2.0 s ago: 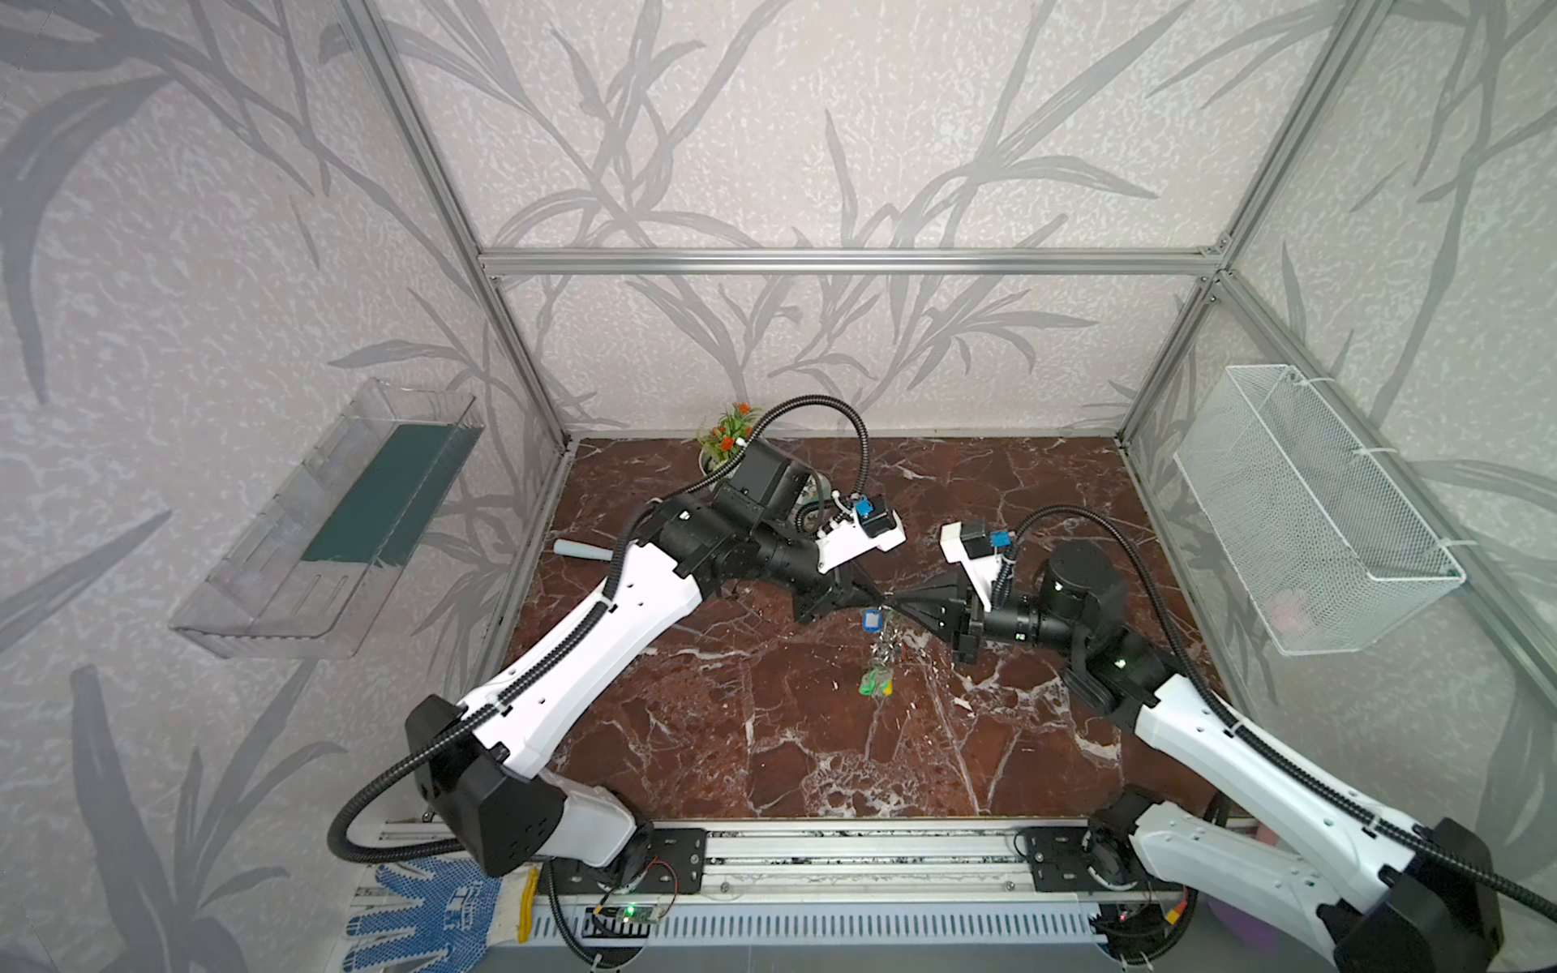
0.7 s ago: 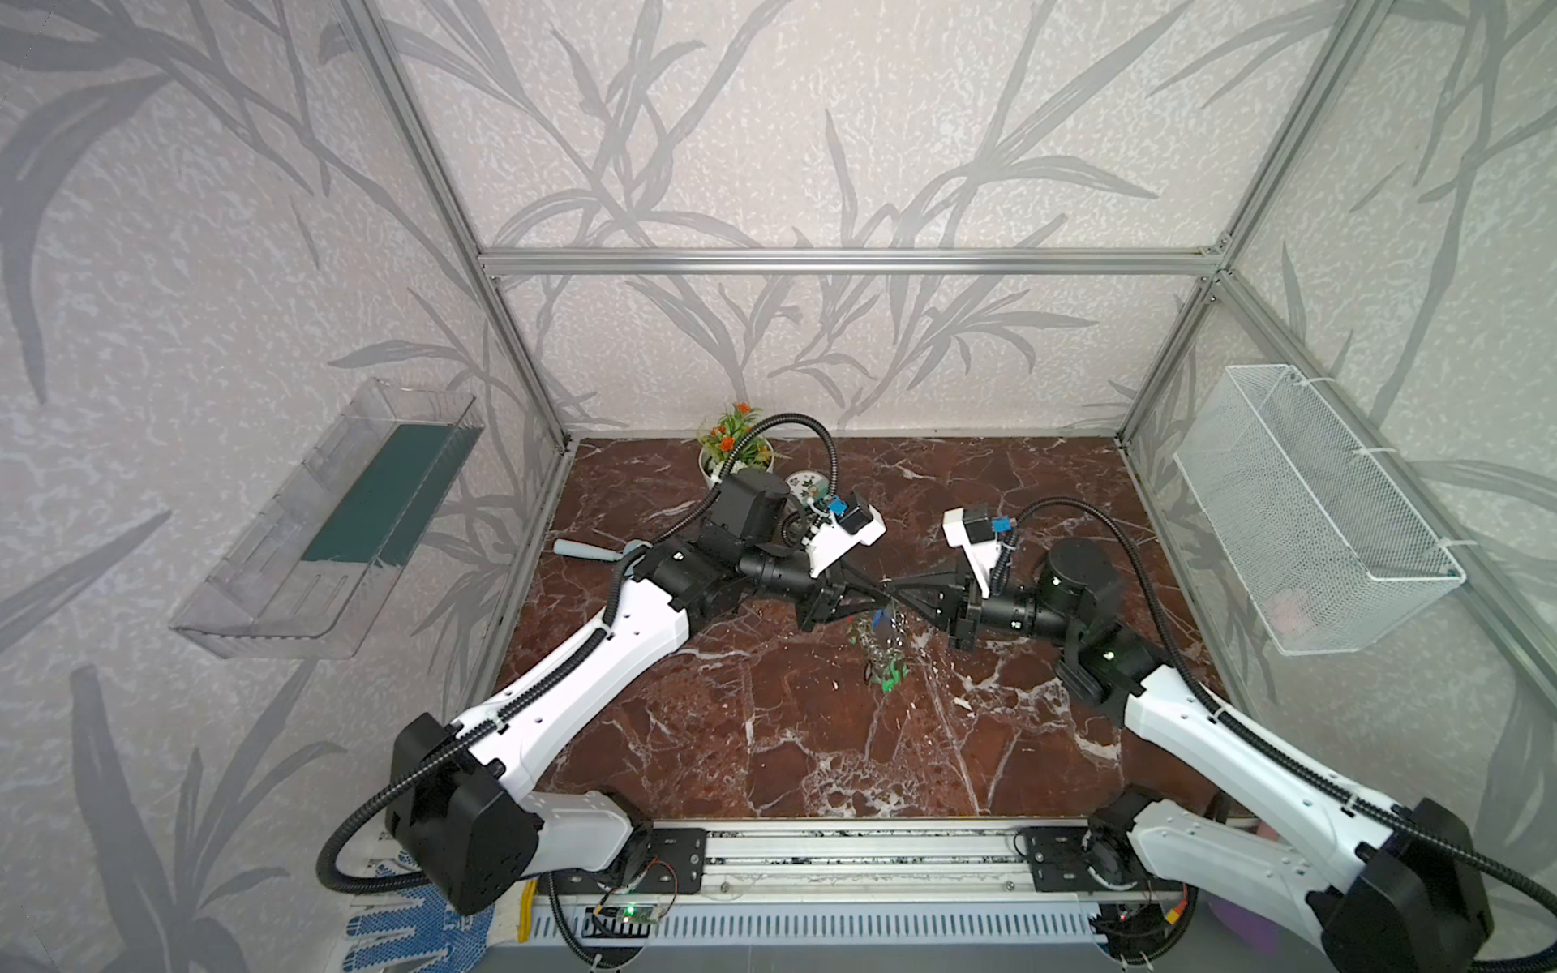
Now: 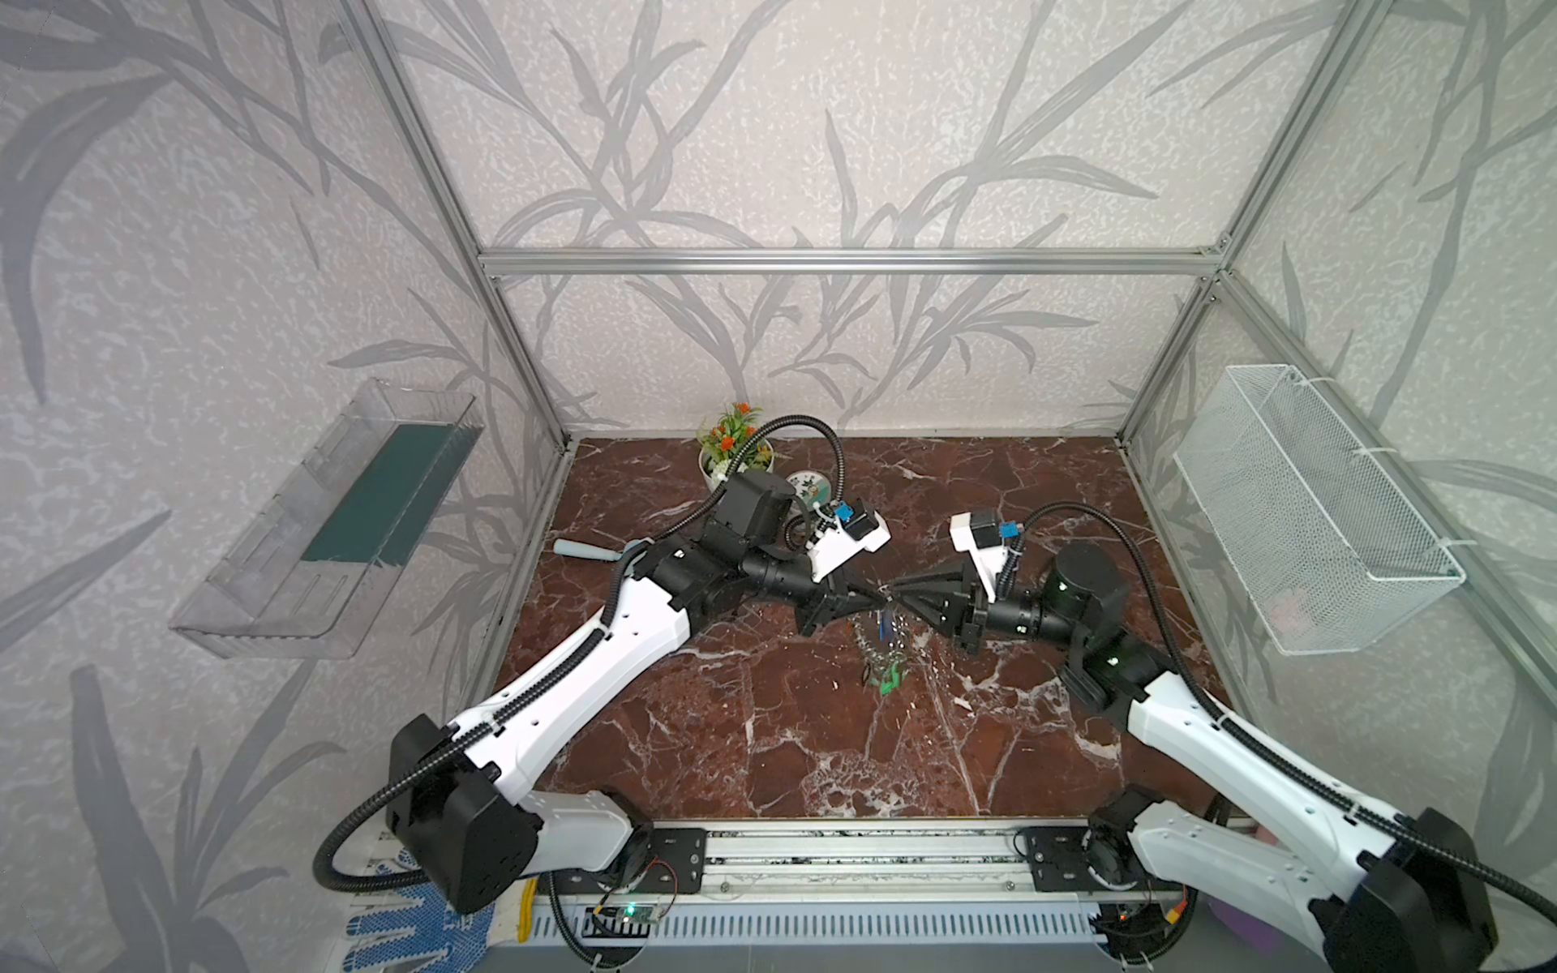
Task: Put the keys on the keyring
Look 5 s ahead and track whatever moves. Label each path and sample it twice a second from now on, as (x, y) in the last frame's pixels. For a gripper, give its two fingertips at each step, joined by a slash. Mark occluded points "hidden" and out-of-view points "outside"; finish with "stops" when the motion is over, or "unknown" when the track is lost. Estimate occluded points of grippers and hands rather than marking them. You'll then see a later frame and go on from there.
left gripper: (885, 596)/(885, 601) (878, 590)/(878, 595) (880, 590)/(880, 595) (882, 595)/(882, 600) (883, 596)/(883, 601) (866, 589)/(864, 597) (856, 574)/(854, 589) (869, 579)/(869, 593) (885, 598)/(885, 603) stops

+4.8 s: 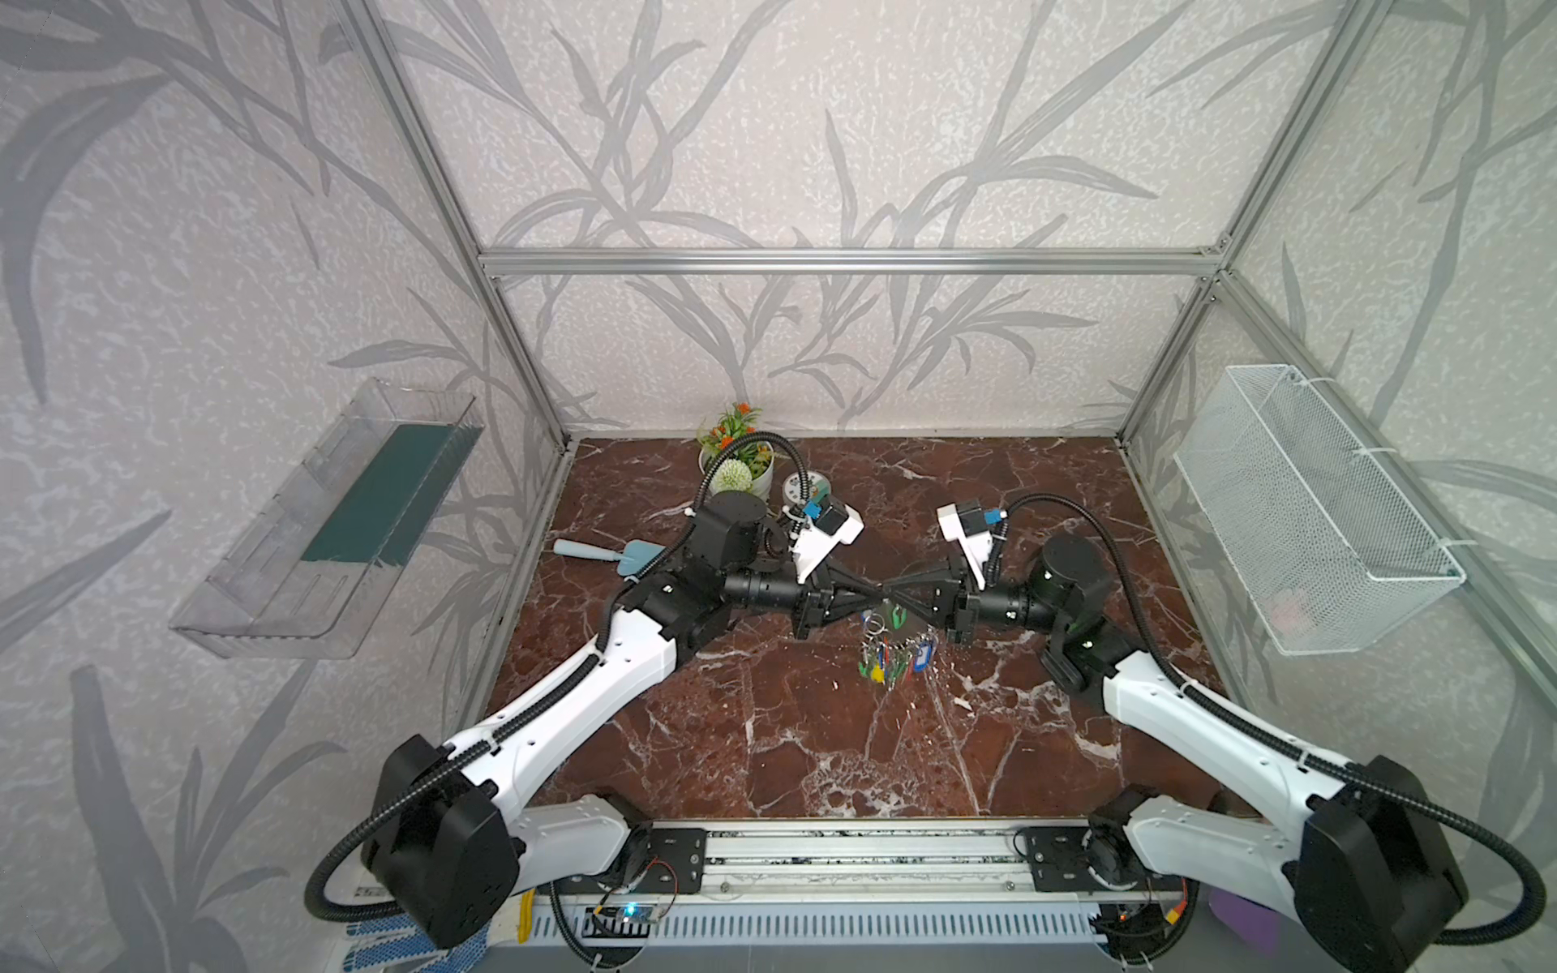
metal keyring plate with colored keys: (893, 635) (866, 632) (871, 630) (884, 635) (876, 633) (888, 637) (883, 635) (856, 645) (868, 643) stops
left gripper: (885, 594)/(885, 598) (876, 591)/(873, 606) (860, 568)/(860, 592) (875, 589)/(875, 605) stops

